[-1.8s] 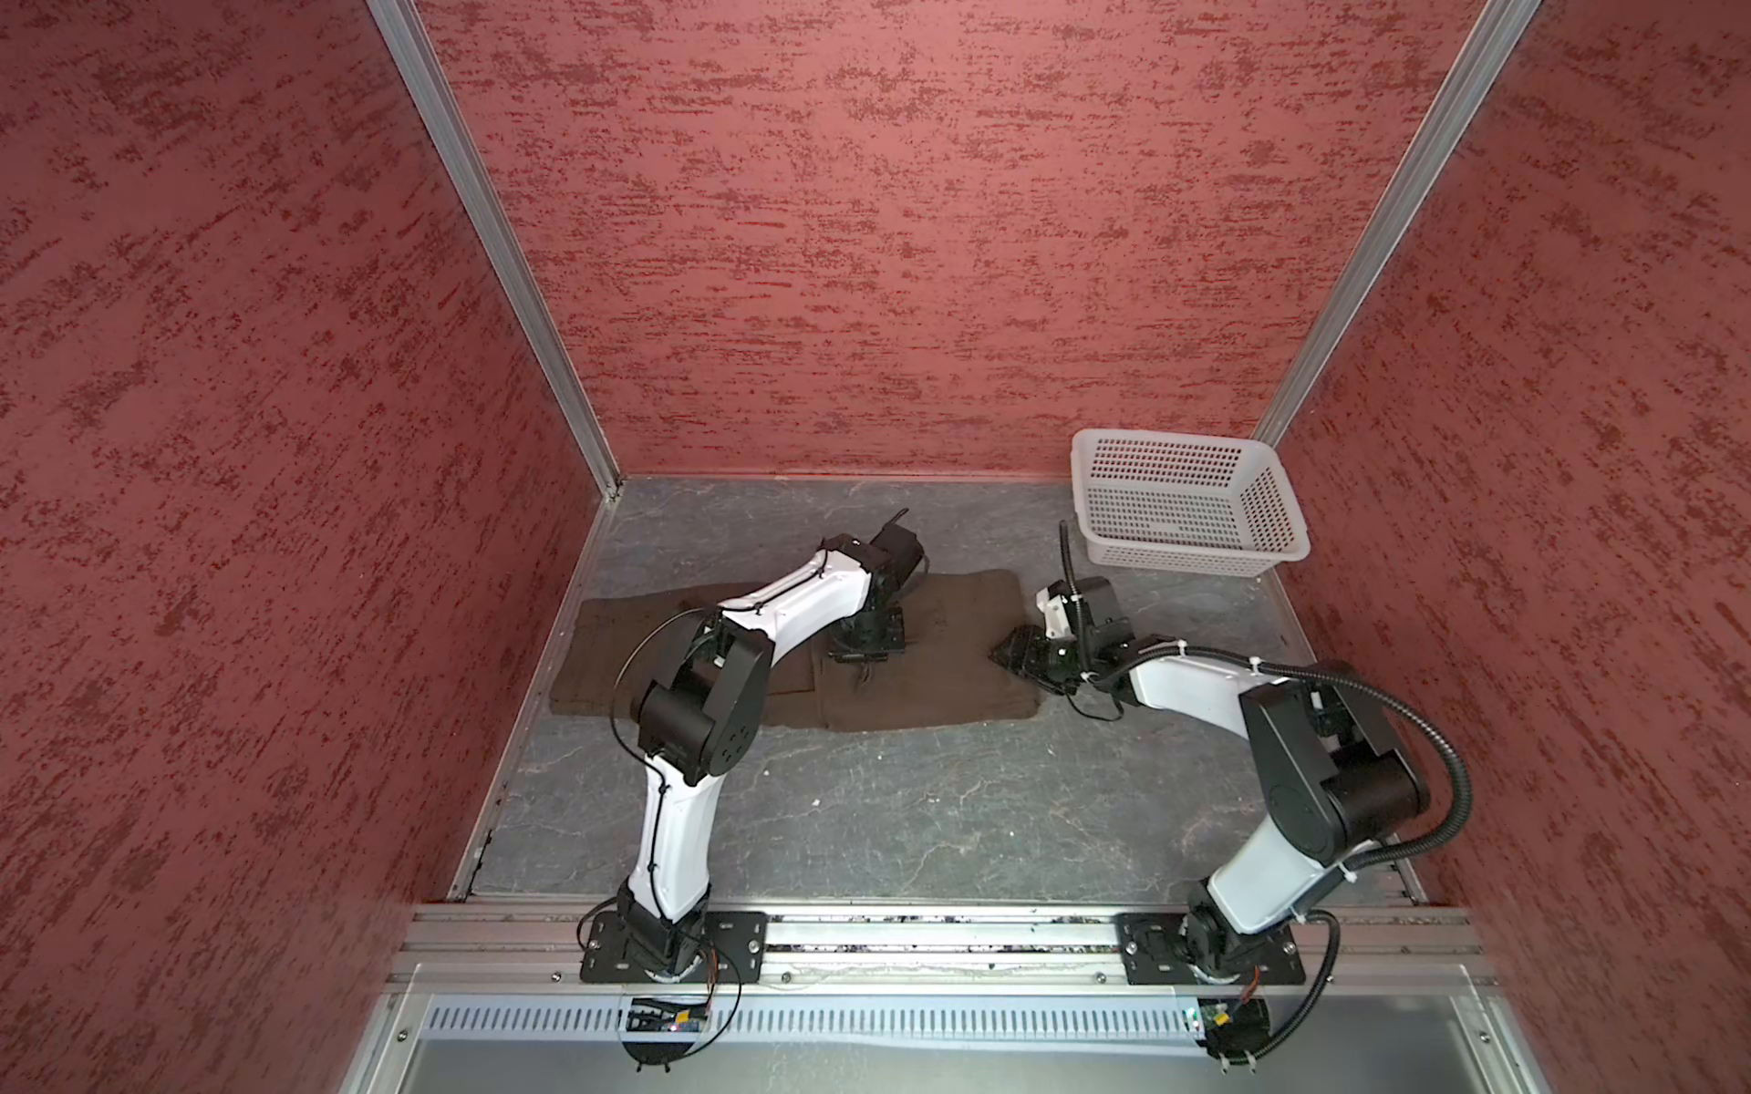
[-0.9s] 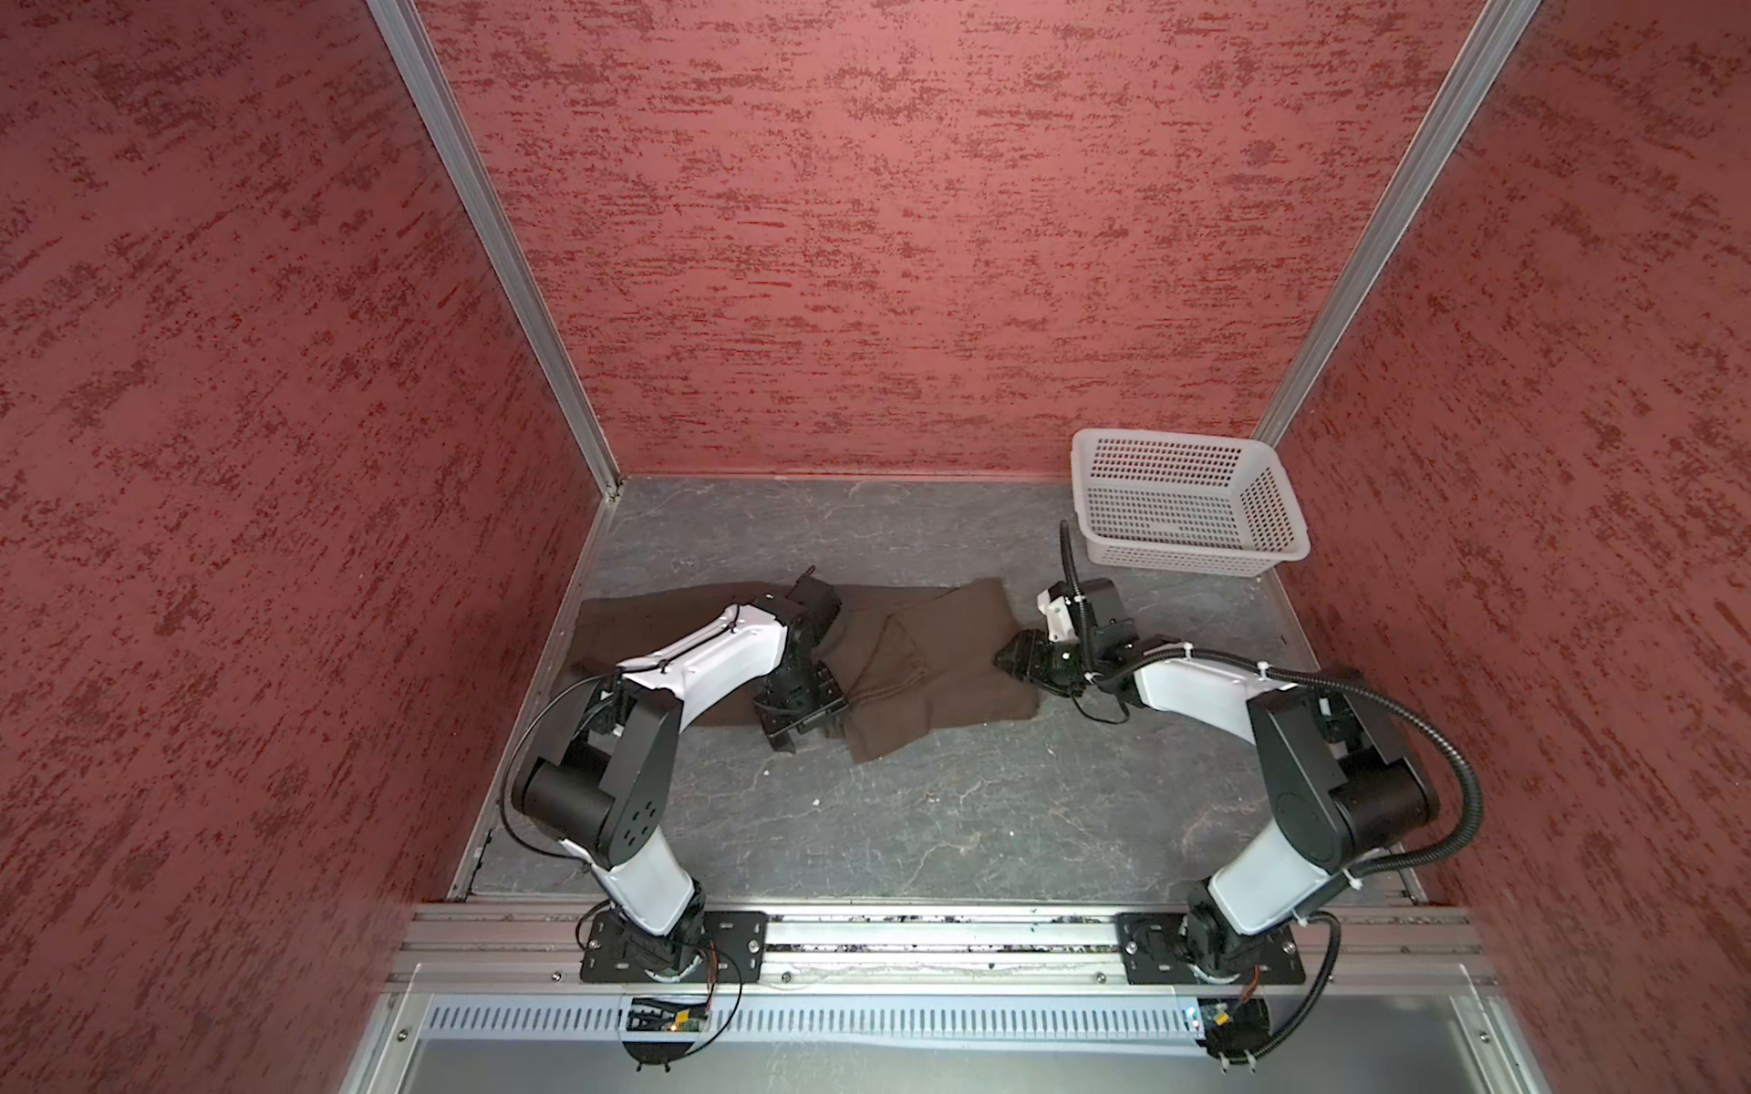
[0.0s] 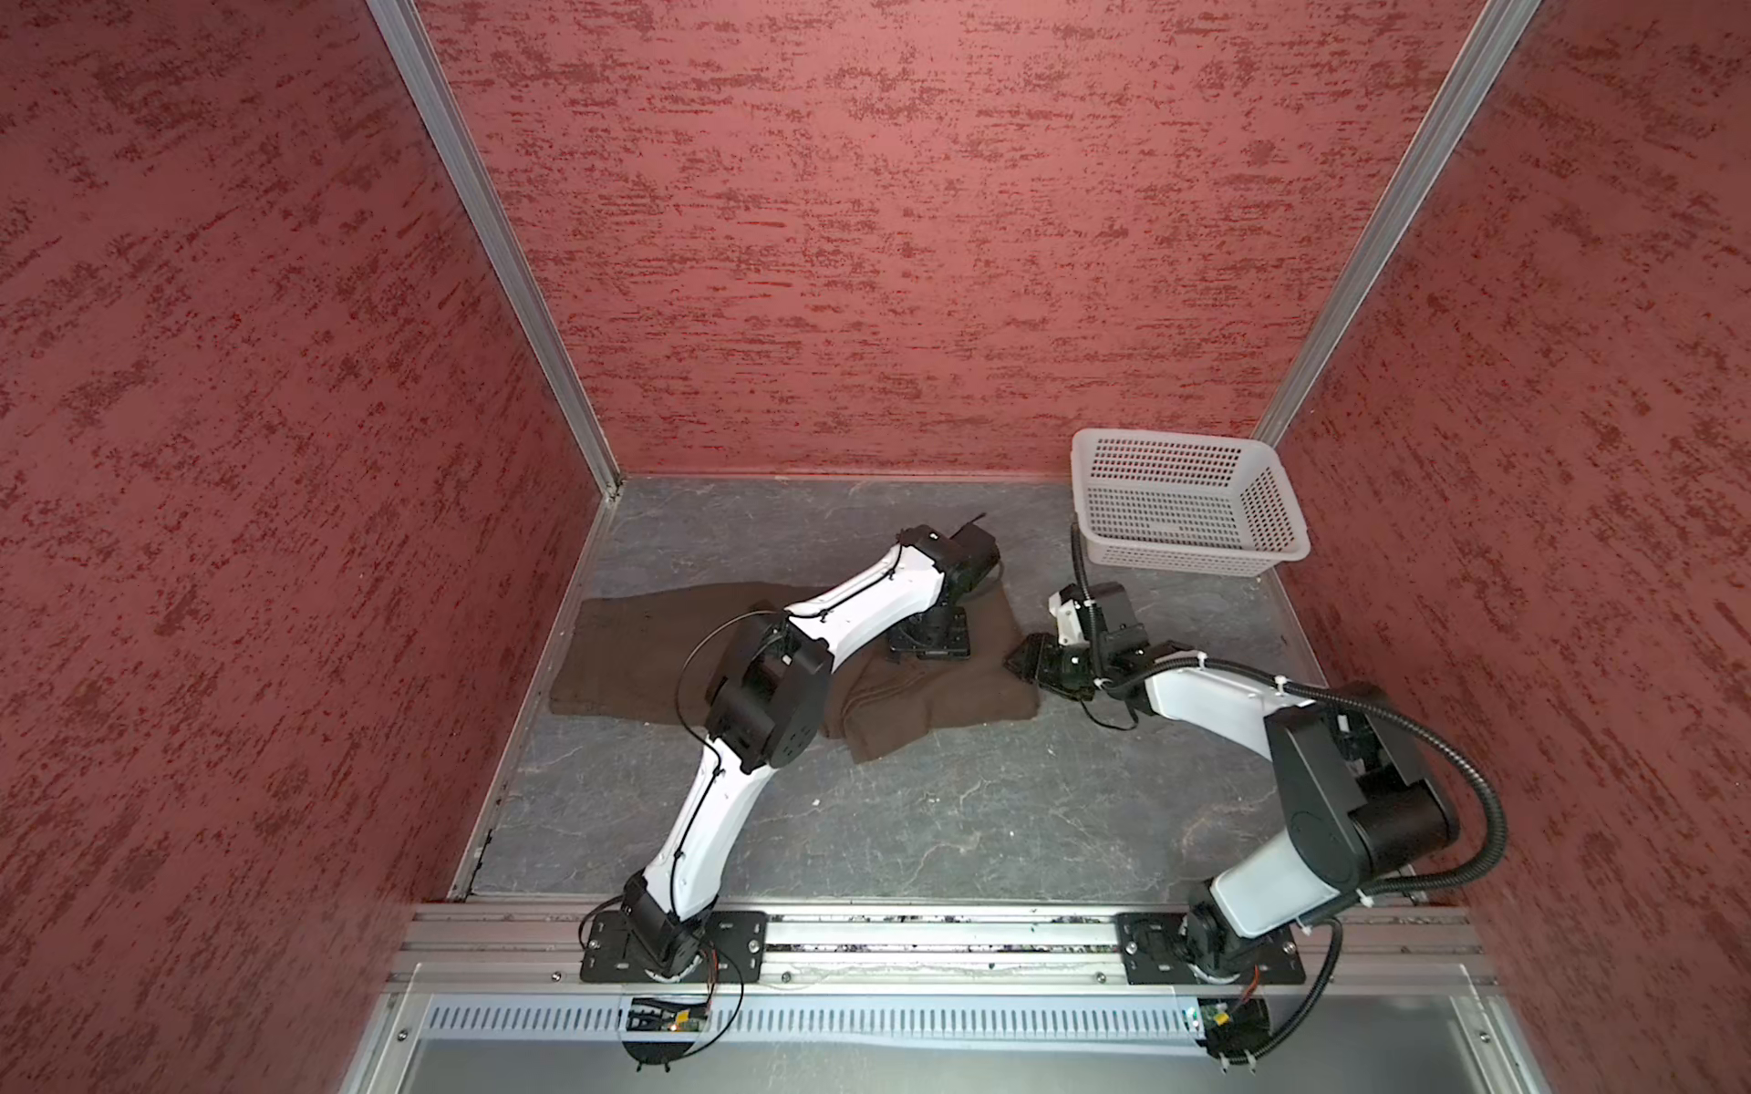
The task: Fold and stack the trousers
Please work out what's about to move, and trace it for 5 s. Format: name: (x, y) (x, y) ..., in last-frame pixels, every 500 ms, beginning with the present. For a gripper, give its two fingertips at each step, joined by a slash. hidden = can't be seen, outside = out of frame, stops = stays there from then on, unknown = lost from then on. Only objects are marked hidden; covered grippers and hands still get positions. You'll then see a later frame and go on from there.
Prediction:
brown trousers: (807, 659) (807, 659) (807, 659) (807, 659) (807, 659) (806, 656) (805, 653) (812, 651) (934, 647) (1001, 645) (957, 641)
robot's left gripper: (901, 659)/(945, 659) (888, 655)/(897, 656) (752, 616)/(796, 592) (791, 674)/(835, 650) (811, 680)/(847, 664) (846, 602)/(848, 601) (765, 651)/(807, 634) (769, 661)/(808, 641) (731, 650)/(769, 624) (746, 688)/(781, 663) (764, 681)/(797, 658)
robot's right gripper: (1006, 663)/(1032, 673) (1004, 662)/(1030, 673) (1005, 659)/(1030, 670) (1009, 655)/(1038, 667) (1009, 647)/(1037, 660) (1011, 651)/(1038, 665) (1012, 652)/(1040, 666) (1005, 649)/(1018, 657) (1138, 630)/(1139, 631) (1175, 606)/(1176, 607) (1021, 568)/(1022, 569)

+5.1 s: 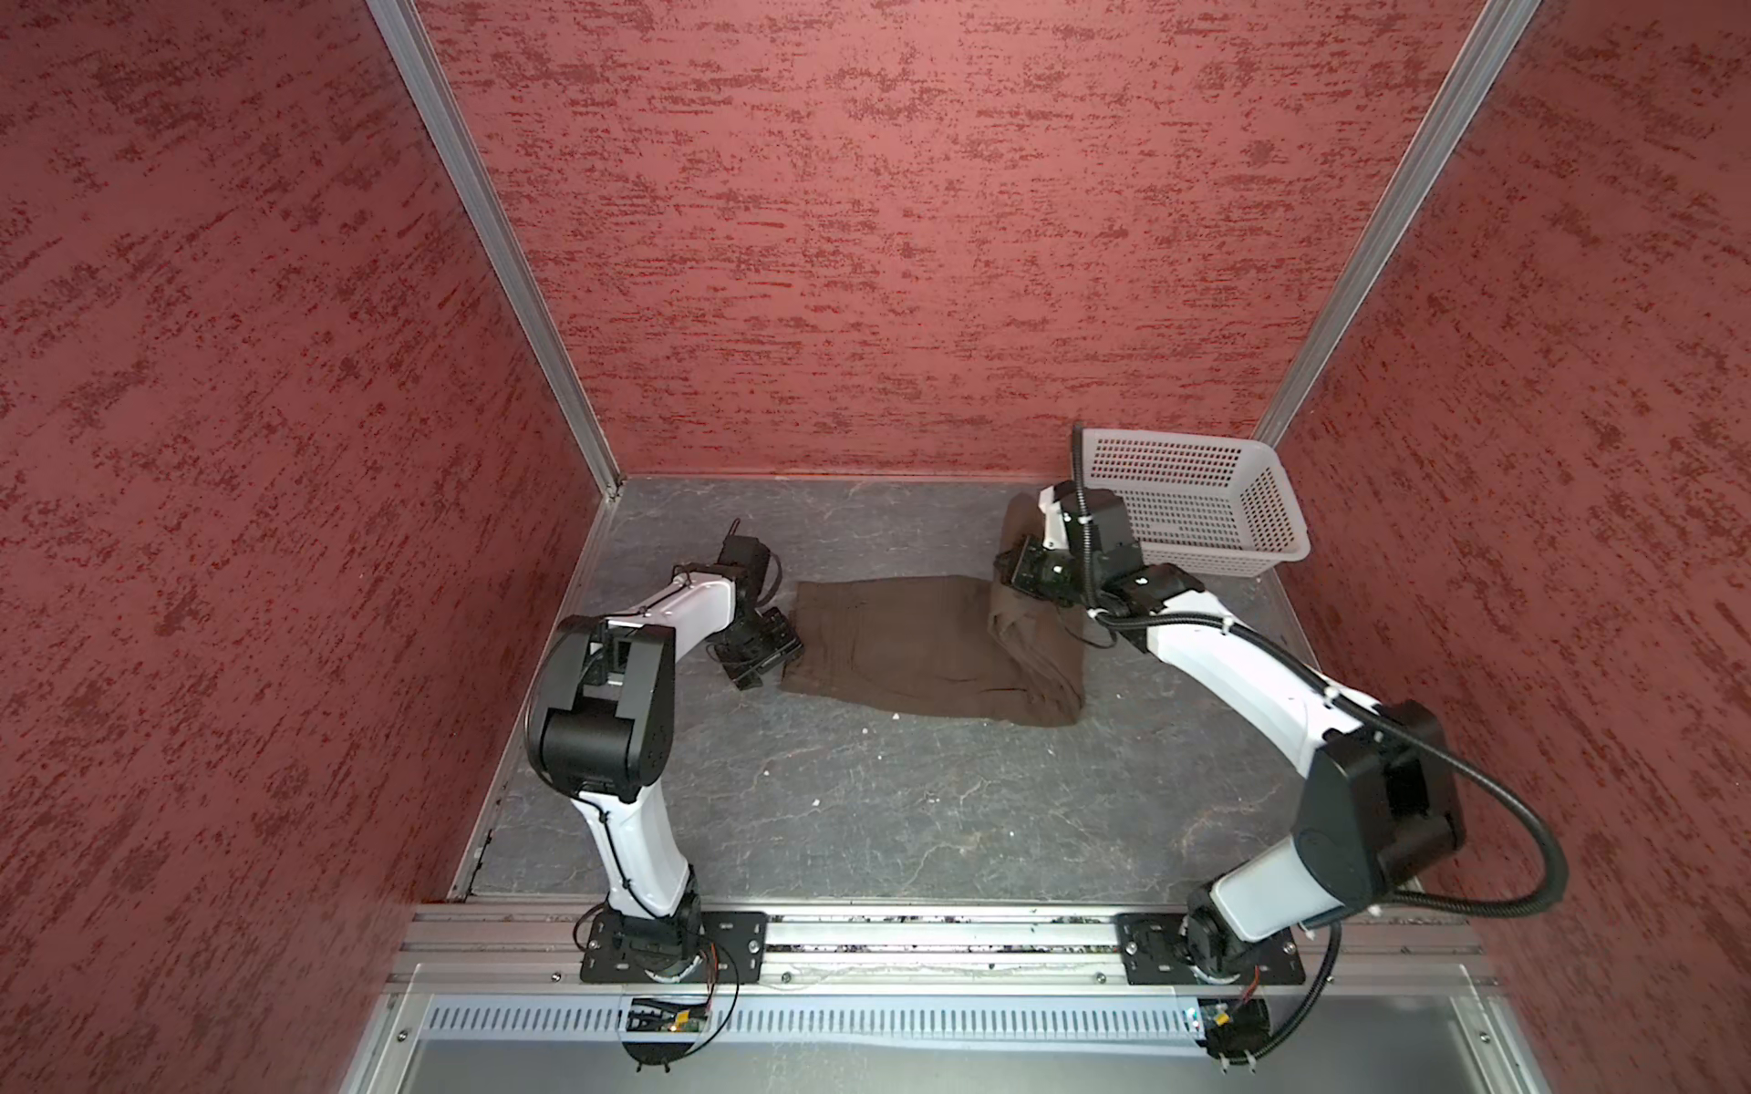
brown trousers: (947, 640) (922, 640) (911, 643) (906, 645) stops
robot's left gripper: (764, 681)/(797, 659) (771, 678)/(799, 657) (773, 676)/(800, 657) (775, 675)/(800, 656) (766, 678)/(791, 659) (780, 610)/(785, 606) (822, 687)/(825, 686) (810, 625)/(813, 622) (820, 601)/(822, 599) (802, 625)/(808, 621) (910, 619)/(956, 613)
robot's right gripper: (995, 562)/(996, 563) (896, 571)/(897, 571) (847, 602)/(848, 603) (818, 617)/(819, 617) (800, 592)/(816, 590) (938, 597)/(938, 597) (975, 710)/(975, 710) (983, 638)/(983, 638) (989, 613)/(989, 613) (984, 619)/(984, 619) (1044, 596)/(1052, 598)

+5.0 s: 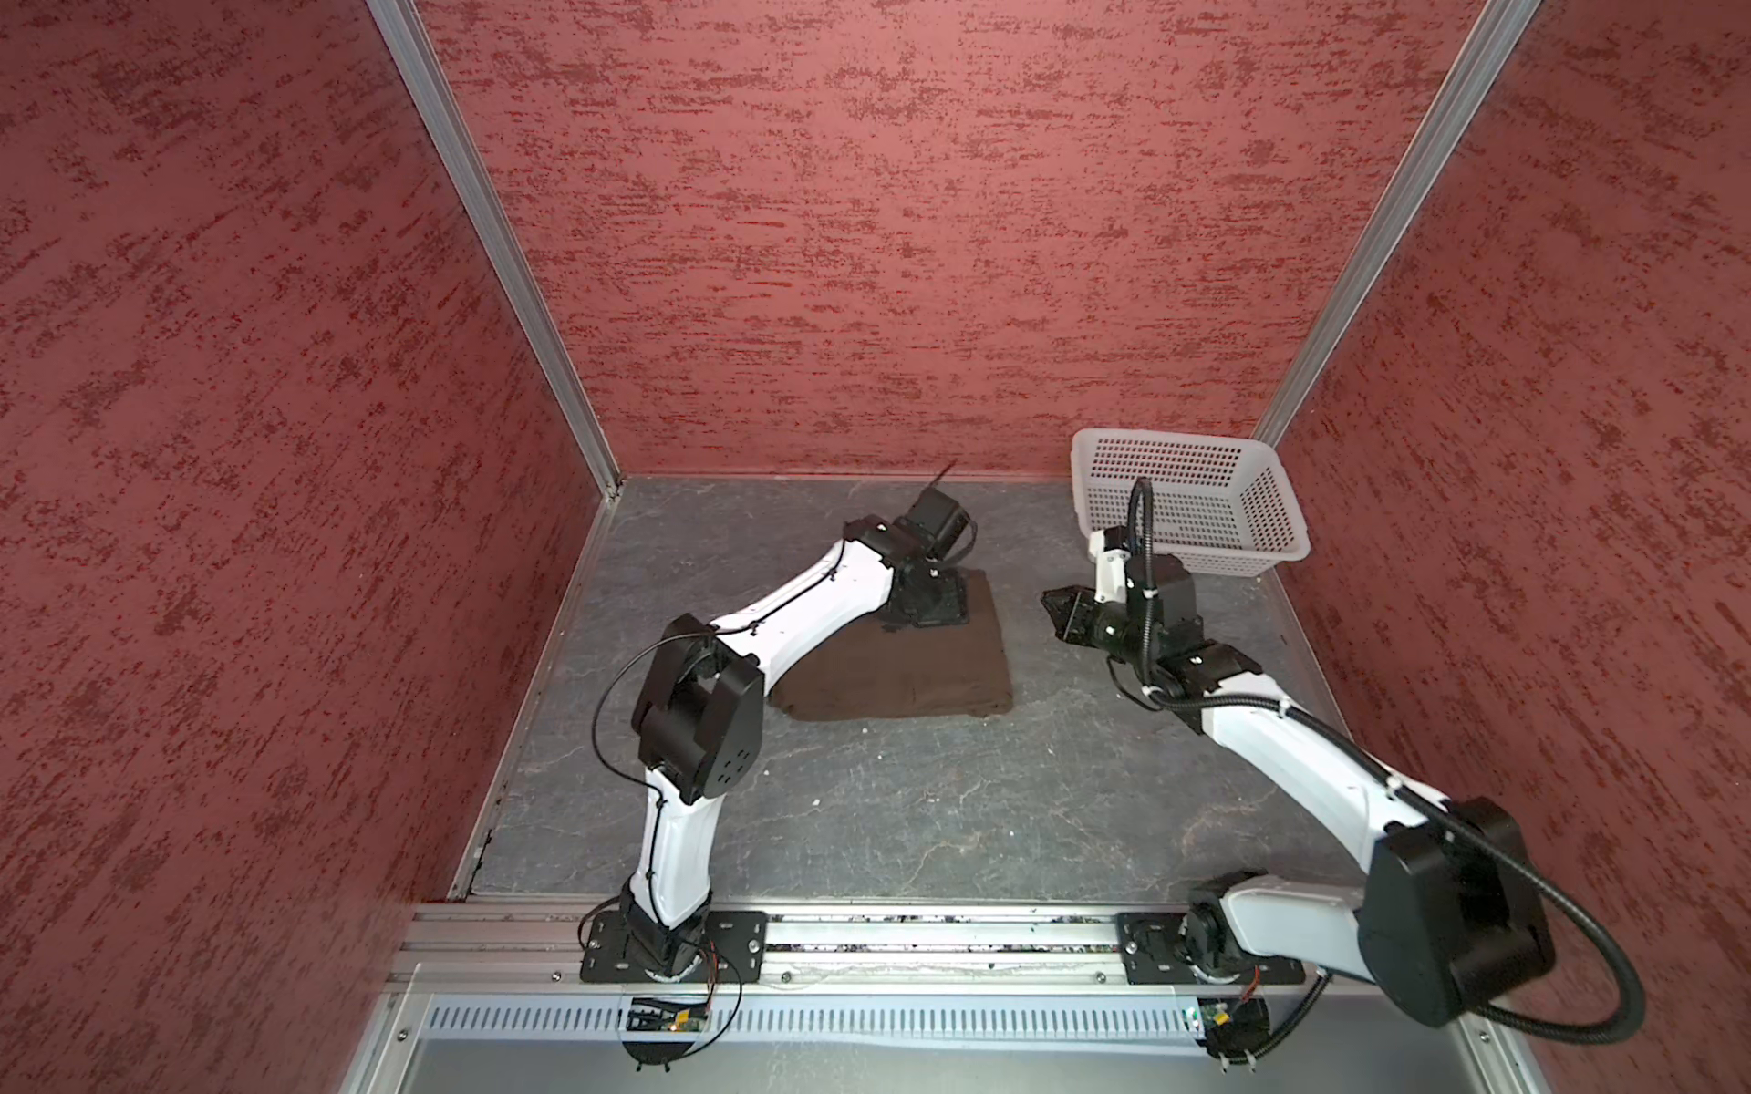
brown trousers: (892, 645) (892, 645) (839, 624) (787, 602) (766, 593) (754, 568) (743, 541) (735, 534) (727, 531) stops
robot's left gripper: (910, 619)/(956, 613) (903, 671)/(963, 667) (823, 641)/(878, 623) (751, 607)/(804, 582) (759, 661)/(809, 637) (760, 624)/(789, 604) (751, 587)/(775, 562) (787, 571)/(819, 548) (821, 580)/(855, 564) (800, 573)/(832, 555) (766, 471)/(833, 443)
robot's right gripper: (1044, 596)/(1052, 598) (1078, 610)/(1138, 626) (1078, 623)/(1140, 641) (1066, 624)/(1127, 640) (1071, 620)/(1132, 638) (1070, 623)/(1131, 642) (1070, 617)/(1132, 637) (1073, 616)/(1135, 636) (1086, 616)/(1148, 638) (1093, 618)/(1157, 638) (1166, 560)/(1245, 580)

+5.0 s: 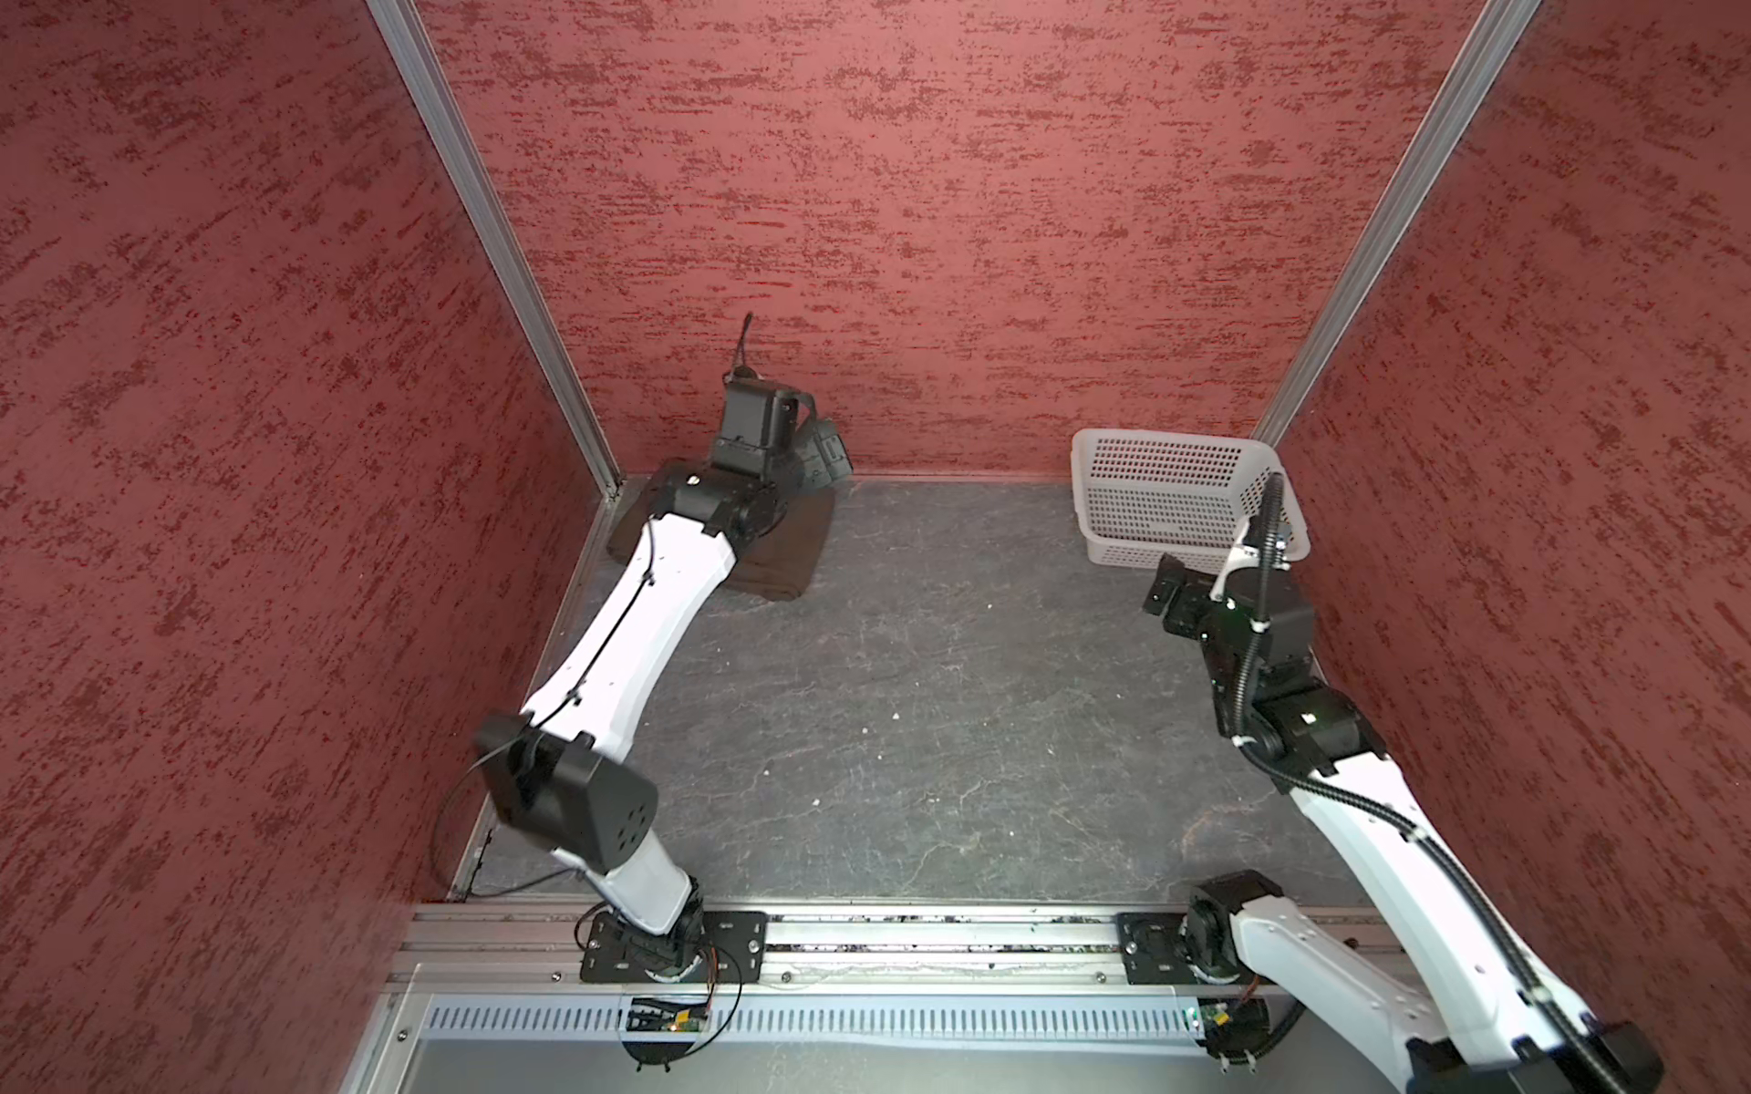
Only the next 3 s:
robot's left gripper: (767, 471)/(833, 443) (659, 537)/(727, 500) (626, 614)/(700, 588) (645, 645)/(712, 627) (649, 619)/(714, 606) (683, 610)/(745, 606) unknown
robot's right gripper: (1166, 561)/(1245, 580) (1218, 542)/(1302, 573) (1189, 617)/(1265, 642) (1185, 629)/(1252, 659) (1187, 604)/(1252, 633) (1147, 609)/(1212, 622) unknown

